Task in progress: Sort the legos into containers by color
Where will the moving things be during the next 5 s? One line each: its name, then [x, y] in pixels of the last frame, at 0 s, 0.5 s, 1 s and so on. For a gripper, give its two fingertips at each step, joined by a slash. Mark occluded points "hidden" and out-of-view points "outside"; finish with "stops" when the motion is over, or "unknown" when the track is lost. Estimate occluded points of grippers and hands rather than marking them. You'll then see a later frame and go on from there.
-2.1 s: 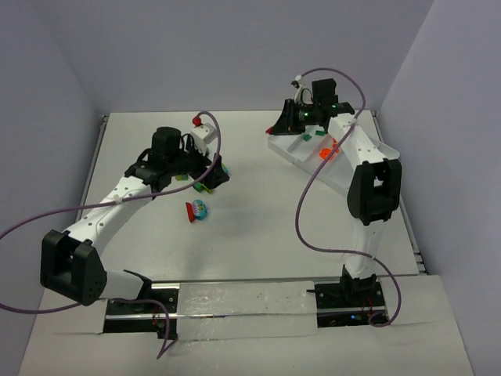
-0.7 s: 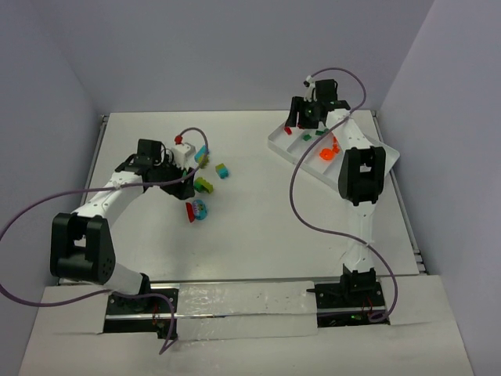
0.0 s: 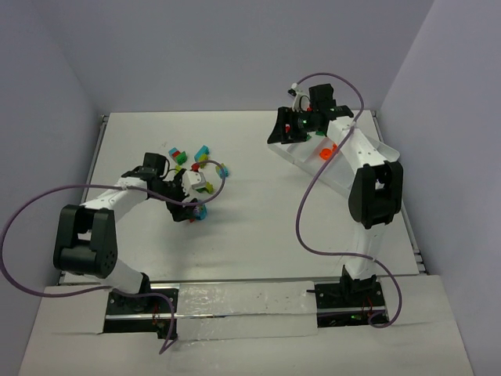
rounded teal printed lego: [200, 209] [200, 209] [200, 209] [206, 197] [221, 192] [226, 192] [229, 190] [301, 156] [376, 140] [381, 155] [382, 161]
long red lego brick: [190, 211] [190, 211] [190, 211] [197, 201] [212, 197] [217, 196] [220, 195] [220, 193] [227, 187] stops
robot's left gripper: [188, 197]/[195, 217] [189, 203]/[194, 220] [189, 205]/[193, 220] [193, 195]/[198, 211] [212, 189]/[218, 206] [215, 189]/[221, 205] [215, 187]/[221, 204] [215, 188]/[222, 204] [225, 181]/[232, 197] stops
robot's right gripper: [268, 142]/[281, 142] [266, 145]/[279, 146] [262, 147]/[275, 148] [247, 170]/[260, 173] [226, 184]/[235, 185] [224, 189]/[229, 191] [226, 188]/[229, 190] [286, 148]/[289, 152] [378, 137]/[386, 141] [379, 156]/[387, 159] [379, 157]/[393, 160]

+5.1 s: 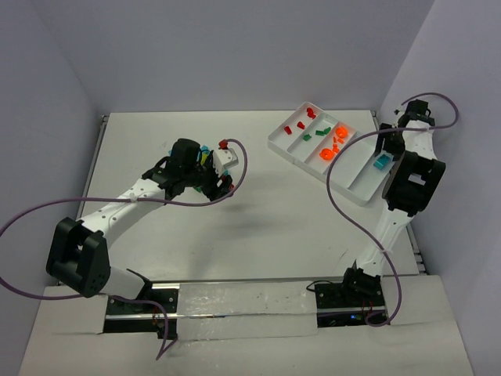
long red lego brick: [229, 184] [233, 191] [234, 189] [233, 189] [233, 189] [251, 150] [265, 140] [279, 134] [283, 139] stops
robot's left gripper: [225, 178]/[233, 194] [231, 186]/[237, 200] [232, 185]/[240, 198] [229, 183]/[238, 196] [229, 182]/[238, 196] [206, 168]/[223, 180] [189, 162]/[210, 170] [181, 162]/[203, 167] [170, 151]/[194, 153] [170, 164]/[192, 168] [169, 175]/[189, 176]
robot's right gripper: [375, 156]/[393, 160] [324, 130]/[341, 132] [258, 168]/[267, 173] [234, 183]/[245, 183] [228, 191]/[234, 190] [241, 160]/[247, 160] [281, 123]/[289, 124] [282, 125]/[290, 126] [277, 126]/[293, 128] [273, 126]/[291, 128] [267, 145]/[285, 148]

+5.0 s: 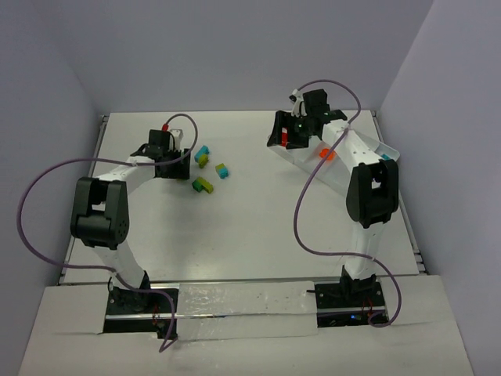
lime lego brick: hidden hidden hidden [193, 153] [203, 156] [204, 154] [212, 157] [232, 163] [232, 168] [223, 169] [213, 170]
green square lego brick: hidden hidden hidden [196, 158] [205, 161] hidden hidden [240, 171] [242, 174] [249, 173] [256, 172]
robot's left gripper: [169, 175]/[189, 176] [173, 176]/[189, 177] [178, 166]/[190, 167] [189, 155]/[199, 162] [201, 160]/[211, 169] [202, 158]/[212, 166] [197, 154]/[217, 170] [197, 153]/[210, 165] [215, 169]/[218, 175] [225, 176]/[226, 182] [225, 178]/[225, 182]
robot's right gripper: [268, 145]/[285, 147] [265, 146]/[282, 148] [251, 155]/[267, 157] [224, 149]/[236, 150] [206, 154]/[219, 153] [203, 162]/[212, 162] [203, 166]/[207, 166] [238, 166]/[241, 163] [237, 178]/[237, 174] [230, 188]/[230, 183] [235, 186]/[235, 181]

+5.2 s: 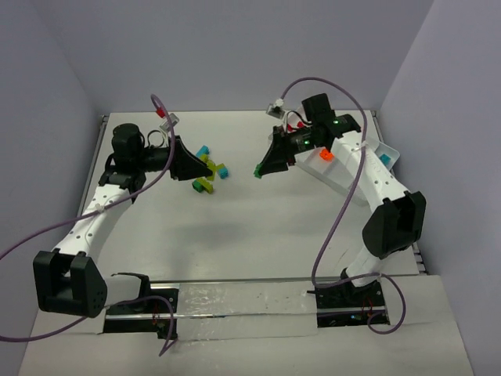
lime lego brick: [210, 170] [204, 160] [203, 159] [210, 164] [225, 175] [228, 186] [228, 191] [229, 192] [260, 185] [312, 172] [346, 166]
green square lego brick: [258, 172] [297, 139] [301, 143] [303, 145] [304, 147] hidden hidden hidden hidden hidden [304, 147]
robot's left gripper: [211, 168]/[212, 171] [203, 158]/[206, 160] [201, 157]/[205, 158] [202, 157]/[205, 159] [224, 172]/[226, 176] [229, 186]/[229, 191] [230, 188]/[229, 192] [231, 190]/[231, 194] [218, 173]/[226, 187] [190, 160]/[207, 170] [187, 161]/[205, 171]
robot's right gripper: [259, 172]/[259, 168] [293, 140]/[300, 138] [300, 140]/[308, 139] [291, 148]/[305, 147] [240, 147]/[248, 140] [237, 186]/[240, 178] [230, 196]/[232, 184] [229, 191]/[230, 186] [251, 177]/[254, 172] [346, 159]/[354, 158] [341, 167]/[348, 164]

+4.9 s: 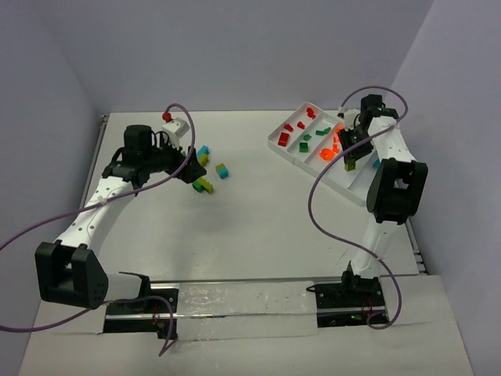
lime lego brick: [350, 163] [336, 172] [333, 175] [333, 175] [333, 175] [333, 175] [333, 175] hidden hidden hidden hidden
green square lego brick: [181, 158] [181, 158] [181, 158] [181, 158] [181, 158] [180, 160] [182, 161] [191, 162] [200, 164] [209, 166] [212, 172]
red square lego brick: hidden hidden hidden [176, 155] [176, 155] [175, 158] [176, 158] [185, 159] [194, 160] [203, 162] [206, 168]
teal lego brick: hidden hidden hidden [173, 152] [173, 152] [171, 155] [172, 155] [180, 156] [189, 157] [198, 158] [202, 164]
robot's left gripper: [188, 160]/[206, 171] [184, 164]/[203, 173] [158, 158]/[181, 159] [154, 149]/[172, 143] [158, 156]/[176, 145] [165, 158]/[177, 150] [170, 159]/[177, 154] [177, 159]/[184, 153] [193, 158]/[200, 153] [199, 159]/[207, 155] [199, 159]/[206, 154]
robot's right gripper: [346, 162]/[353, 160] [331, 174]/[342, 168] [319, 159]/[337, 150] [299, 147]/[319, 139] [296, 156]/[316, 150] [296, 157]/[314, 151] [279, 164]/[297, 156] [242, 159]/[256, 158] [206, 170]/[220, 176] [202, 159]/[213, 164] [205, 165]/[210, 168]

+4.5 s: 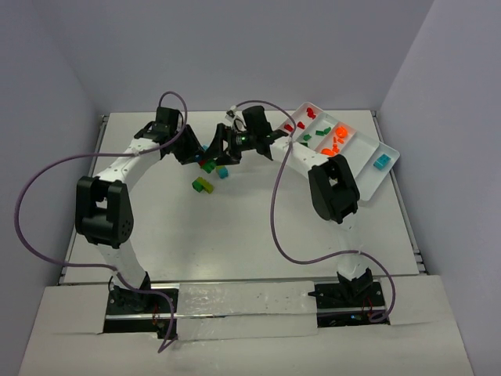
green square lego brick: [209, 166] [212, 172] [218, 178] [227, 185] [229, 191] [228, 196] [226, 201] [252, 188] [289, 156] [312, 136] [318, 131]
red square lego brick: [203, 162] [206, 168] [212, 174] [221, 181] [223, 187] [222, 192] [220, 196] [214, 182] [207, 168] [205, 162] [205, 161]
teal lego brick: [198, 158] [202, 164] [208, 170] [216, 177] [218, 183] [216, 188] [215, 193] [208, 181] [202, 166] [200, 161] [200, 161]
robot's left gripper: [199, 159]/[207, 155] [199, 159]/[206, 154] [185, 149]/[202, 145] [204, 171]/[207, 183] [215, 180]/[217, 194] [220, 184]/[221, 192] [220, 188]/[220, 194] [210, 172]/[212, 178] [201, 158]/[207, 163] [200, 156]/[206, 160] [199, 153]/[206, 157]
robot's right gripper: [202, 159]/[213, 164] [205, 165]/[210, 168] [216, 174]/[222, 173] [228, 184]/[230, 179] [225, 193]/[227, 187] [223, 196]/[224, 190] [225, 198]/[226, 191] [247, 193]/[249, 187] [296, 151]/[304, 148] [310, 129]/[318, 128] [315, 119]/[323, 118]

